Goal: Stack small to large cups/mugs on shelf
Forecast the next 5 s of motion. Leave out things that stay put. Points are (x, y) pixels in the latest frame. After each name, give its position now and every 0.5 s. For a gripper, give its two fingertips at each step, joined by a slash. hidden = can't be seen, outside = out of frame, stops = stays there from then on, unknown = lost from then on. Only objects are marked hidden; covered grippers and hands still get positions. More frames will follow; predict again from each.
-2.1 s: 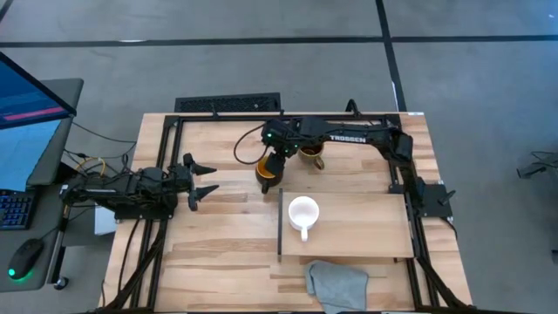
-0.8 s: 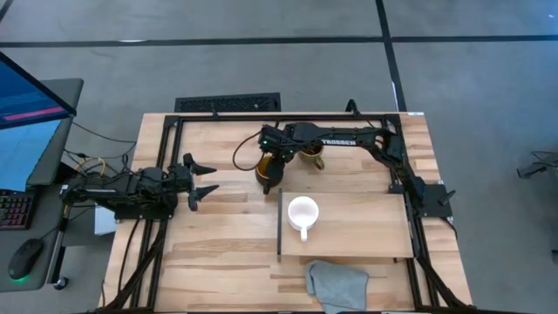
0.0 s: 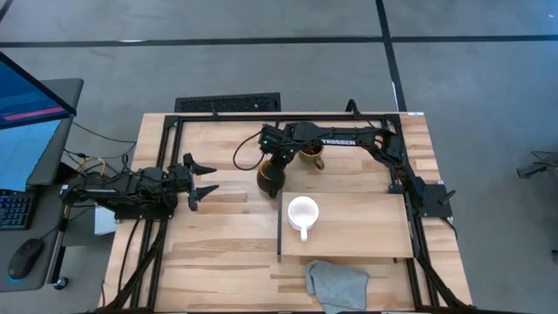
black mug with yellow interior: (271, 178) (271, 180) (274, 172) (288, 162) (303, 152) (317, 142) (341, 175) (347, 200) (343, 215) stops
robot's right gripper: (274, 164)/(274, 162) (274, 166)/(275, 165) (276, 156)/(277, 155) (290, 143)/(291, 142) (303, 131)/(304, 130) (329, 126)/(330, 125) (354, 157)/(355, 155) (360, 192)/(360, 191) (351, 197)/(351, 196) (348, 199)/(348, 198) (347, 202)/(350, 194)

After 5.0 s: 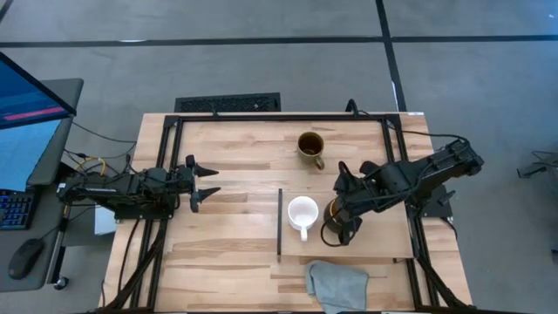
robot's right gripper: (347, 202)/(350, 194) (344, 201)/(348, 194) (341, 188)/(344, 180) (344, 142)/(348, 134) (342, 107)/(346, 101) (338, 110)/(340, 104) (333, 107)/(337, 102) (317, 104)/(321, 101) (313, 98)/(317, 95) (319, 93)/(321, 86) (310, 118)/(309, 110)

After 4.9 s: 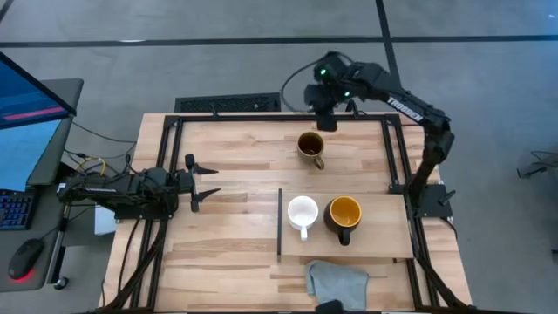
robot's right gripper: (309, 112)/(309, 104) (308, 129)/(305, 122) (301, 130)/(298, 122) (297, 136)/(294, 129) (295, 136)/(293, 129) (297, 139)/(292, 127) (295, 139)/(291, 125) (297, 135)/(294, 122) (300, 133)/(297, 119) stops

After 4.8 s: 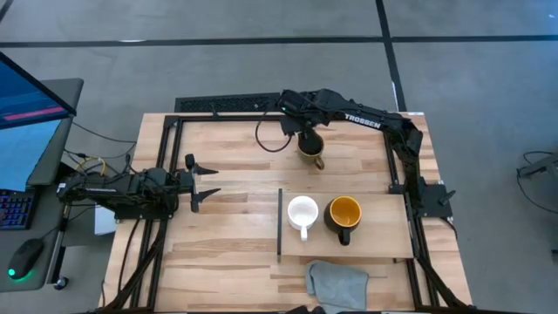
olive green glazed mug: (310, 149) (310, 149) (310, 149) (310, 149) (310, 149) (311, 150) (311, 151) (308, 154) (305, 157) (303, 161) (303, 163)
robot's right gripper: (301, 133)/(297, 119) (303, 133)/(299, 119) (303, 139)/(298, 126) (304, 142)/(299, 130) (304, 141)/(300, 133) (303, 140)/(300, 135) (303, 140)/(301, 135) (305, 139)/(304, 137) (308, 141)/(308, 140) (302, 144)/(302, 144) (302, 148)/(302, 147)

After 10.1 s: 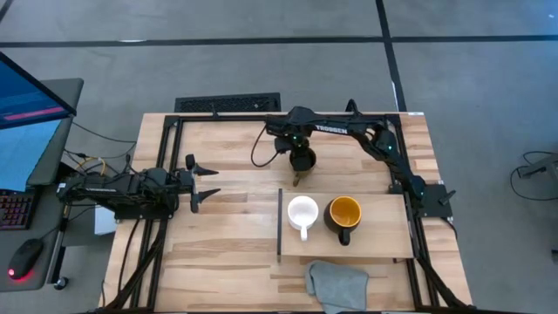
olive green glazed mug: (303, 163) (303, 164) (301, 155) (305, 141) (313, 134) (344, 144) (375, 155) (386, 172) (394, 194) (395, 215) (390, 217)
robot's right gripper: (300, 156)/(299, 152) (301, 154)/(300, 152) (298, 144)/(298, 142) (303, 129)/(303, 126) (316, 119)/(317, 116) (348, 127)/(348, 125) (378, 140)/(378, 138) (386, 157)/(386, 154) (390, 179)/(389, 176) (389, 198)/(388, 196) (386, 201)/(385, 199)

